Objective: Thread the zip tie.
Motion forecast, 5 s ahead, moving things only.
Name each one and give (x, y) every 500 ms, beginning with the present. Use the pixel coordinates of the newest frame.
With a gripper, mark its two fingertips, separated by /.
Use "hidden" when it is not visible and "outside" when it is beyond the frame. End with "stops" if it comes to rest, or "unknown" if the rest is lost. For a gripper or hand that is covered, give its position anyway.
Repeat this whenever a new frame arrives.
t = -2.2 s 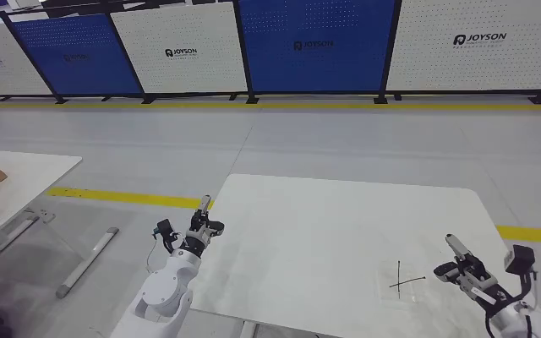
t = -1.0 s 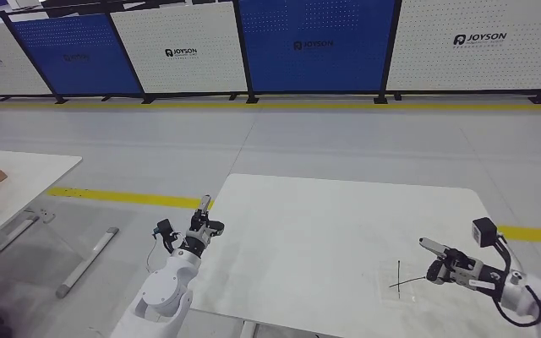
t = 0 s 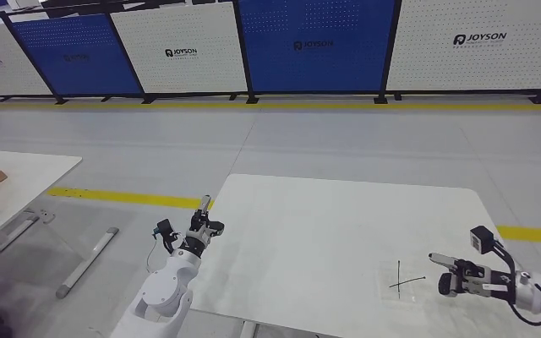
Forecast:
black zip tie: (407, 281) (407, 281) (407, 281) (407, 281) (407, 281) (407, 281) (407, 281) (407, 281) (408, 281) (410, 279) (412, 268)
robot's right gripper: (430, 255)/(438, 285) (429, 256)/(436, 286) (419, 266)/(433, 290) (419, 261)/(430, 284) (418, 260)/(428, 284) (412, 262)/(425, 285) (416, 269)/(423, 284) (415, 271)/(421, 282) (416, 275)/(419, 281) (419, 276)/(419, 277) (427, 266)/(427, 266)

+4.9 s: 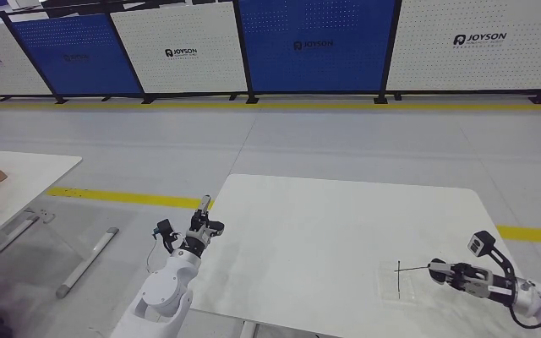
black zip tie: (413, 269) (408, 267) (405, 262) (390, 237) (387, 232) (383, 233) (360, 239) (351, 236) (342, 230) (333, 234) (331, 235)
robot's left gripper: (217, 222)/(207, 194) (217, 222)/(207, 194) (217, 222)/(207, 194) (217, 222)/(207, 194) (233, 215)/(224, 190) (273, 230)/(278, 206) (287, 245)/(293, 218) (299, 253)/(300, 221) (311, 253)/(309, 221) (319, 253)/(320, 224) (323, 249)/(325, 222)
robot's right gripper: (427, 266)/(427, 266) (423, 264)/(423, 264) (421, 260)/(421, 260) (402, 232)/(402, 232) (402, 232)/(402, 232) (402, 232)/(402, 232) (376, 235)/(376, 235) (370, 236)/(370, 236) (352, 229)/(352, 230) (346, 234)/(346, 234) (344, 235)/(344, 235)

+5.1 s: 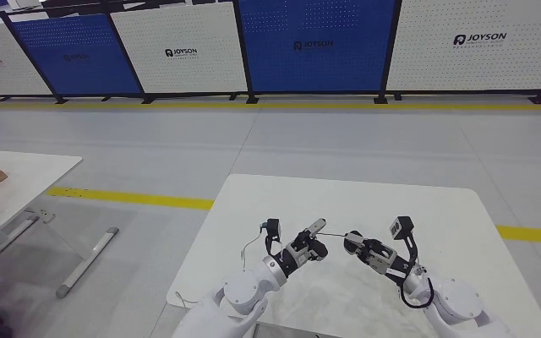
black zip tie: (331, 235) (331, 235) (331, 235) (331, 235) (331, 235) (331, 234) (328, 234) (318, 234) (317, 236) (317, 226) (316, 220)
robot's left gripper: (323, 244)/(323, 217) (323, 238)/(325, 212) (327, 237)/(329, 217) (334, 229)/(334, 229) (334, 239)/(336, 221) (337, 230)/(337, 230) (338, 232)/(338, 232) (320, 227)/(320, 227) (321, 233)/(321, 232) (322, 224)/(322, 224) (319, 216)/(319, 216)
robot's right gripper: (344, 235)/(344, 235) (344, 235)/(344, 235) (344, 235)/(344, 235) (344, 235)/(344, 235) (344, 235)/(344, 235) (344, 235)/(344, 235) (347, 230)/(343, 238) (386, 224)/(367, 249) stops

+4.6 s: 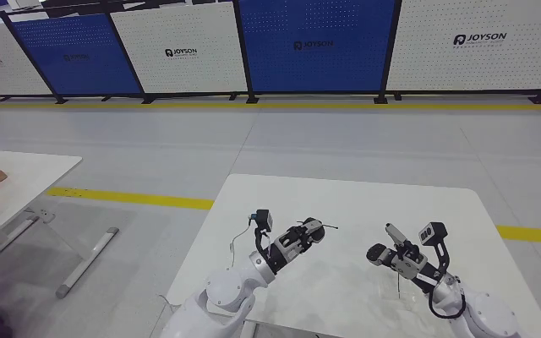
black zip tie: (317, 224) (315, 219) (303, 203) (305, 205) (306, 221) (308, 234) (317, 219) (316, 221) (320, 241) (321, 248) (321, 247)
robot's left gripper: (321, 219)/(321, 219) (319, 213)/(319, 213) (305, 197)/(305, 197) (308, 200)/(308, 199) (310, 224)/(310, 223) (311, 230)/(311, 230) (323, 212)/(323, 211) (318, 214)/(318, 214) (328, 241)/(328, 241) stops

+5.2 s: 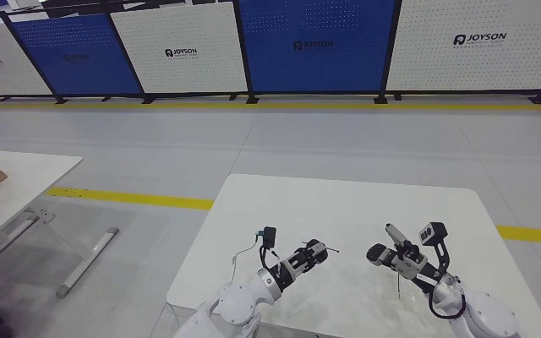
robot's right gripper: (388, 225)/(368, 250) (388, 225)/(368, 250) (388, 225)/(368, 250) (388, 225)/(368, 250) (388, 225)/(368, 250) (388, 225)/(368, 250) (376, 231)/(370, 252) (376, 231)/(370, 252) (380, 224)/(381, 254) (383, 222)/(387, 254) (394, 227)/(409, 259)

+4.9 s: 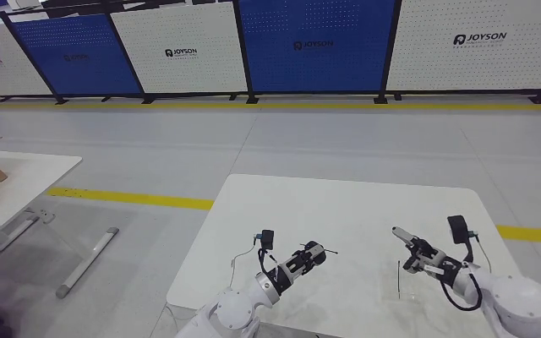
robot's right gripper: (394, 228)/(406, 261) (392, 229)/(409, 258) (391, 250)/(427, 269) (387, 248)/(422, 268) (381, 269)/(426, 272) (378, 268)/(421, 269) (373, 267)/(413, 267) (369, 268)/(408, 268) (378, 271)/(405, 276) (384, 272)/(412, 278) (386, 270)/(409, 275)

